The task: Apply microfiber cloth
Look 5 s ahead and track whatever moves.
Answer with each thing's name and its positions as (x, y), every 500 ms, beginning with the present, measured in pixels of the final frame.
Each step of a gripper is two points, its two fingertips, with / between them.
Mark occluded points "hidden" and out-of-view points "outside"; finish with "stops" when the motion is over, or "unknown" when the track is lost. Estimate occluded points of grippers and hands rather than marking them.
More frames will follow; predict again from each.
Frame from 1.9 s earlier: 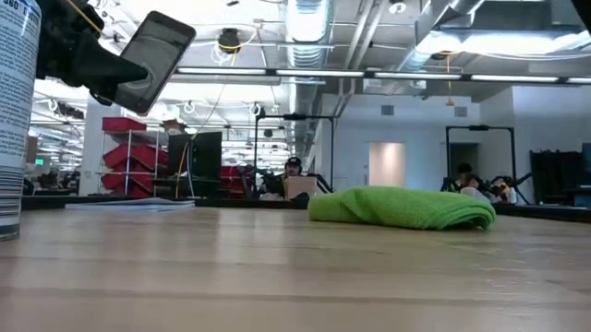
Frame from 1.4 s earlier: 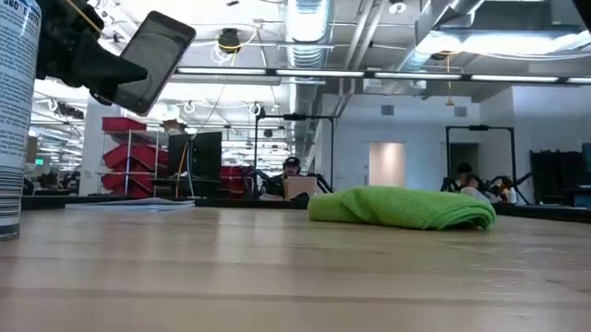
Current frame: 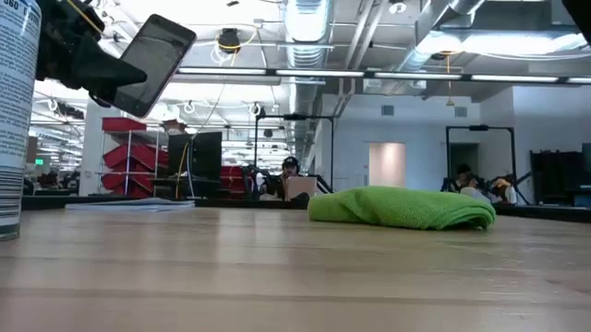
black smartphone: (151, 65) (151, 51) (151, 41) (152, 49) (153, 56) hidden hidden hidden hidden hidden hidden
left gripper: (147, 77)/(141, 80) (146, 62)/(141, 65) (146, 51)/(141, 55) (147, 59)/(142, 63) (149, 66)/(143, 71) outside outside outside outside outside outside
right gripper: outside outside (106, 62)/(126, 67) (121, 102)/(144, 103) (135, 142)/(163, 138) (144, 149)/(168, 150) (153, 157)/(172, 162) (158, 157)/(175, 164) (156, 145)/(173, 151) (153, 134)/(172, 138) (153, 99)/(170, 107)

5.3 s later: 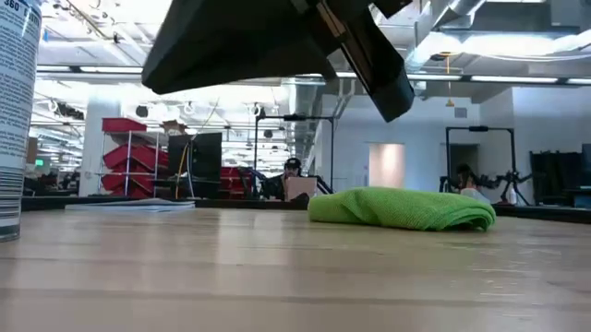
right gripper: (144, 82)/(161, 91) (107, 46)/(122, 55) (64, 43)/(80, 53) (41, 44)/(57, 57) outside outside outside outside outside outside (53, 110)/(51, 101)

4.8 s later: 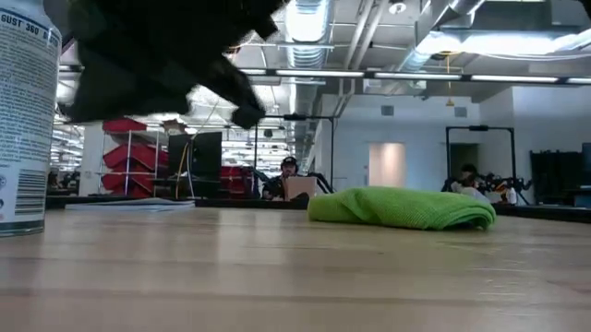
black smartphone: hidden hidden hidden hidden hidden (183, 87) (153, 73) (130, 67) (121, 71) (119, 62) (118, 45)
air duster can: (17, 113) (17, 113) (17, 113) (66, 114) (116, 115) (163, 116) (203, 117) (219, 117) stops
left gripper: outside outside outside outside outside (179, 97)/(174, 101) (154, 86)/(147, 89) (131, 79)/(125, 83) (120, 83)/(114, 87) (119, 75)/(113, 79) (121, 59)/(115, 63)
right gripper: (66, 118)/(59, 107) (33, 97)/(39, 93) (0, 76)/(18, 79) (75, 75)/(90, 80) (150, 74)/(162, 80) (223, 74)/(232, 81) (287, 78)/(296, 85) (268, 95)/(277, 102) outside outside outside

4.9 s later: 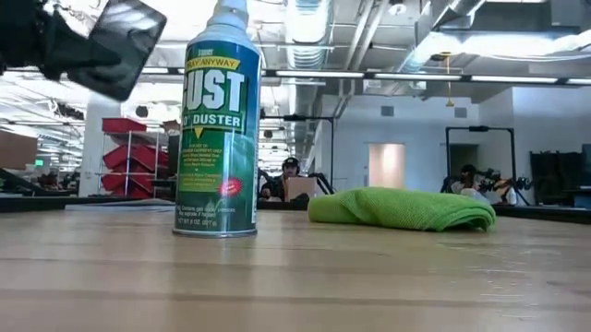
black smartphone: (118, 45) hidden hidden hidden hidden (272, 26) (251, 54) hidden hidden hidden hidden
left gripper: (121, 59)/(115, 63) outside outside outside outside (273, 43)/(267, 45) (241, 74)/(235, 78) (220, 97)/(214, 101) (214, 124)/(209, 128) (214, 126)/(209, 131) (212, 128)/(207, 133)

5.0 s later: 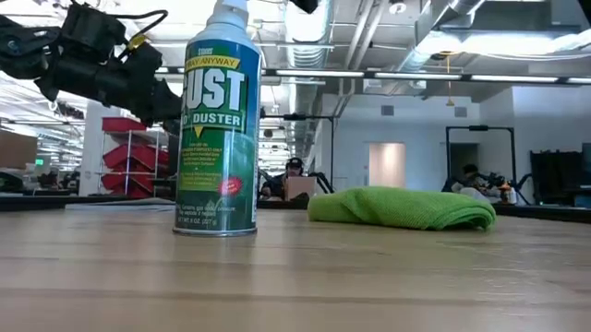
right gripper: outside outside outside outside (227, 7)/(236, 10) (229, 12)/(238, 15) (232, 18)/(241, 21) (233, 19)/(242, 22) (232, 17)/(241, 19) (249, 34)/(255, 38) (295, 63)/(300, 66)

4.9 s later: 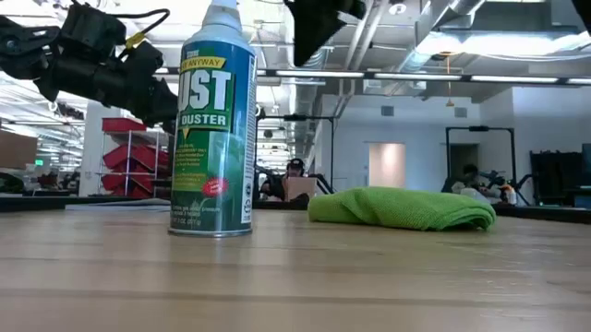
green microfiber cloth: (402, 208) (402, 208) (402, 208) (402, 208) (402, 208) (402, 208) (401, 209) (401, 209) (362, 207) (330, 164) (302, 110)
left gripper: (210, 128)/(204, 133) (210, 132)/(204, 136) (210, 132)/(204, 136) (210, 131)/(204, 135) (210, 128)/(204, 133) (210, 130)/(204, 135) (210, 131)/(204, 136) (210, 132)/(204, 136) (210, 132)/(204, 136) (214, 126)/(209, 131) (220, 119)/(215, 123)
right gripper: (295, 63)/(300, 66) outside outside (354, 107)/(364, 116) (325, 122)/(332, 129) (387, 133)/(394, 141) (405, 165)/(413, 173) (427, 204)/(435, 207) (379, 212)/(392, 201) (345, 159)/(358, 152) (319, 93)/(329, 94)

